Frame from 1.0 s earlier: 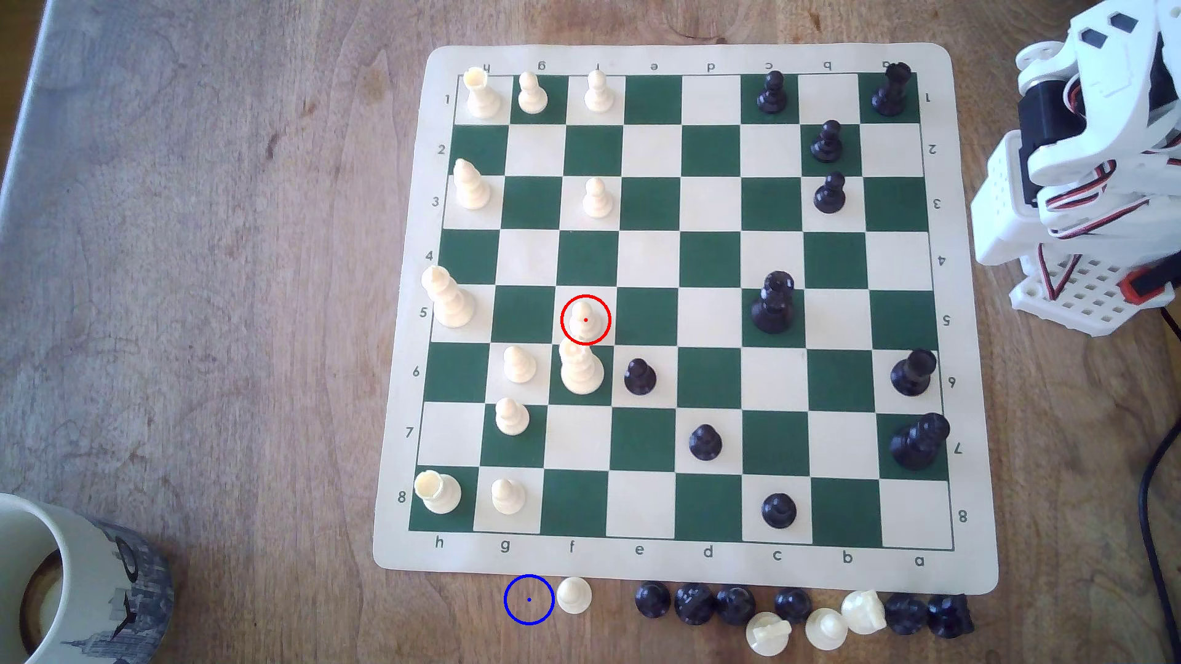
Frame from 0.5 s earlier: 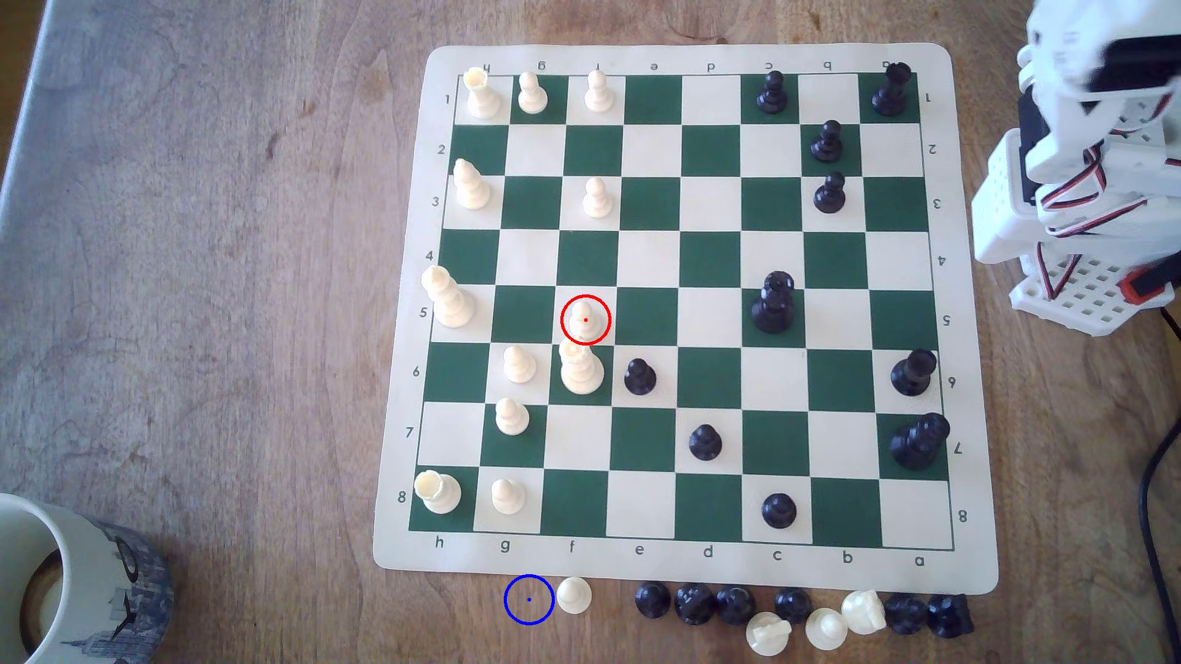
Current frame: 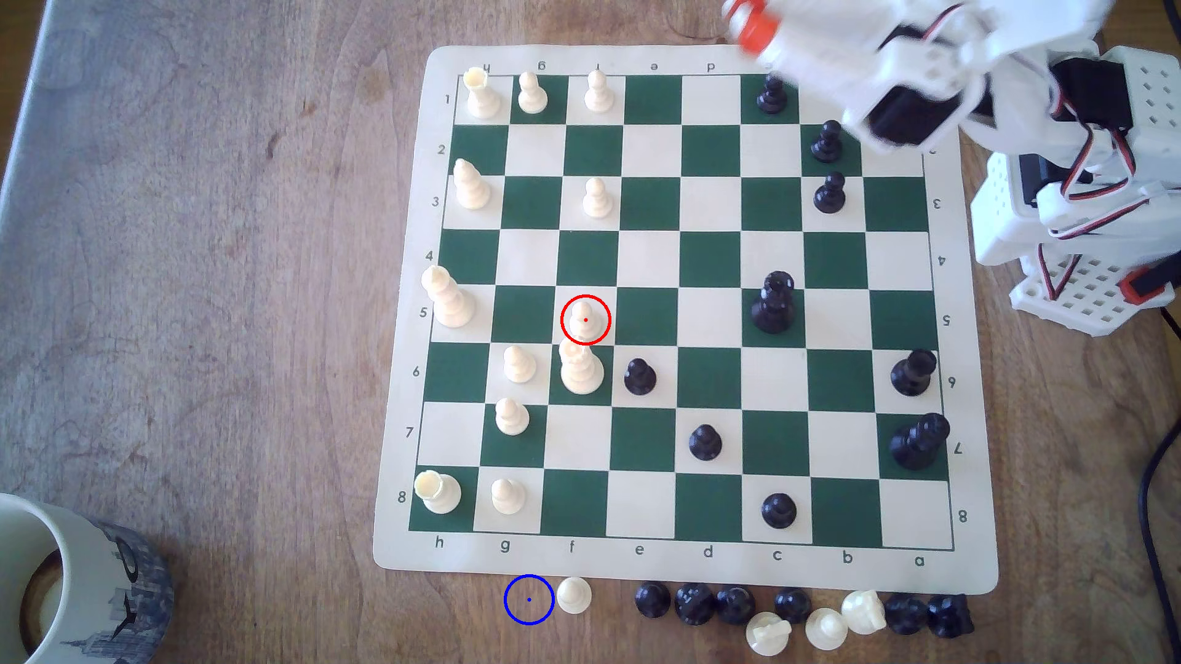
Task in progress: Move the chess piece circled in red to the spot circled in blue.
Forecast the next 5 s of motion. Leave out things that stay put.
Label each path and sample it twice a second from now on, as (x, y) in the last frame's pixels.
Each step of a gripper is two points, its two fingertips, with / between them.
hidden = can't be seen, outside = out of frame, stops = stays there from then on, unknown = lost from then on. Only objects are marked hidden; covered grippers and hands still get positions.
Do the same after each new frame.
white pawn: (585, 319) (585, 319) (585, 319) (585, 319) (585, 319) (585, 319) (585, 319) (585, 319) (585, 318) (583, 302) (574, 236)
gripper: (728, 41)/(728, 40) (702, 242)/(702, 242) (637, 283)/(633, 267) (604, 292)/(603, 271) (571, 293)/(571, 269) (564, 307)/(564, 281) (563, 319)/(563, 293) (565, 329)/(565, 309) (562, 329)/(562, 316) (560, 311)/(561, 301) (556, 241)/(556, 230)

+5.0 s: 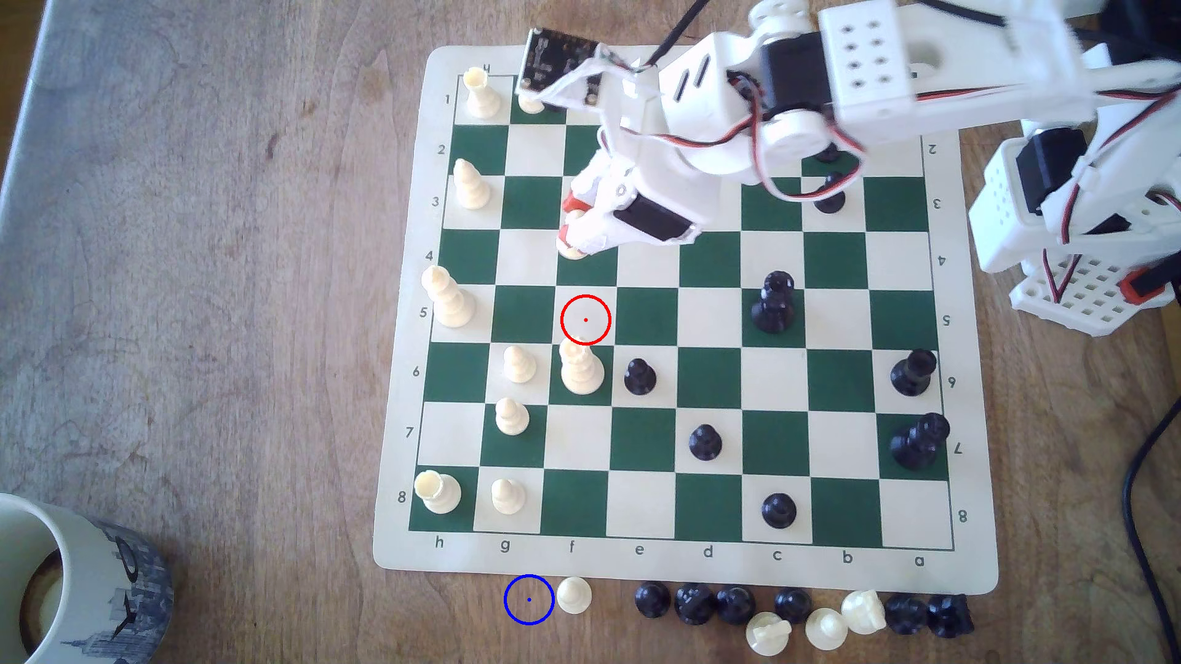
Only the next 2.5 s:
white pawn: (574, 236) (533, 402) (520, 559) (517, 577) (526, 594) (528, 598)
gripper: (556, 241)/(556, 230) (531, 404)/(525, 390) (515, 582)/(508, 570) (512, 594)/(506, 582) (523, 612)/(517, 601) (528, 620)/(517, 600)

